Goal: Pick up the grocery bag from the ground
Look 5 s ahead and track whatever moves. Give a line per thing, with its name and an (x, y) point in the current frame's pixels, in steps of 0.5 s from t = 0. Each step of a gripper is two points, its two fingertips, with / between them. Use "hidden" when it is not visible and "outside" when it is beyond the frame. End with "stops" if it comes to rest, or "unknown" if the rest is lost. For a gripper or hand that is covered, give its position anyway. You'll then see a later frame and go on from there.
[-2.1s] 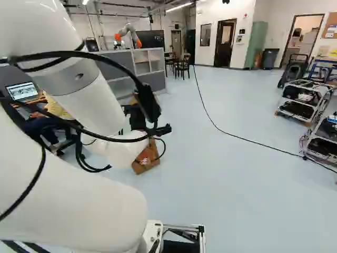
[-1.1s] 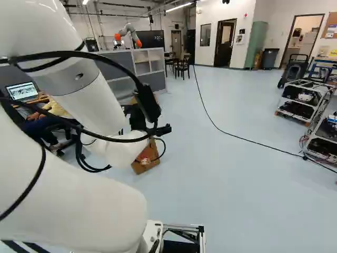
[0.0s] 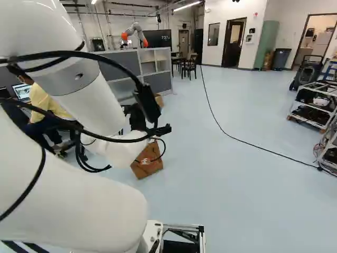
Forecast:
brown paper grocery bag: (146, 160) (153, 167) (156, 176) (158, 188) (157, 193) stops
robot's right gripper: (146, 125)/(169, 126) (146, 125)/(169, 126) (146, 125)/(169, 126) (146, 125)/(169, 126) (146, 124)/(169, 124) (147, 129)/(169, 129) (148, 140)/(169, 140) (150, 144)/(170, 145) (151, 151)/(170, 153) (151, 154)/(170, 156) (152, 157)/(170, 159)

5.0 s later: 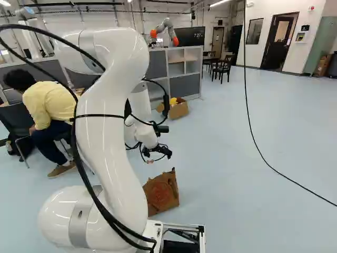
robot's right gripper: (152, 157)/(170, 159) (152, 161)/(170, 162) (152, 163)/(170, 166) (154, 164)/(168, 173) (157, 165)/(166, 178) (158, 168)/(165, 182) (159, 171)/(166, 185) (159, 174)/(166, 188) (162, 179)/(164, 184) (163, 180)/(163, 181) (162, 178)/(162, 179)

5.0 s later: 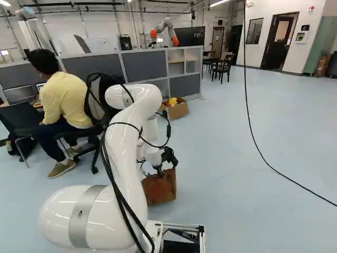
brown paper grocery bag: (157, 187) (157, 184) (156, 181) (155, 180) (155, 177) (153, 175) (152, 172) (151, 170) (149, 167) (148, 163) (147, 159)
robot's right gripper: (162, 178)/(162, 179) (162, 174)/(162, 175) (161, 171)/(162, 172) (161, 169)/(161, 169) (160, 167)/(160, 167) (159, 164)/(159, 165) (158, 161)/(159, 162) (157, 159)/(158, 159) (157, 155)/(157, 156) (156, 152)/(156, 152) (155, 147)/(156, 148)

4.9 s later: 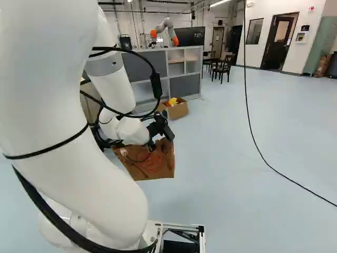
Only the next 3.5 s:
brown paper grocery bag: (147, 160) (147, 158) (148, 156) (151, 152) (155, 147) (160, 142) (162, 138) (163, 136)
robot's right gripper: (155, 148)/(156, 149) (155, 146)/(155, 147) (155, 144)/(156, 145) (156, 141)/(157, 142) (157, 137)/(157, 137) (157, 131)/(158, 132) (158, 127)/(159, 128) (158, 125)/(159, 125)

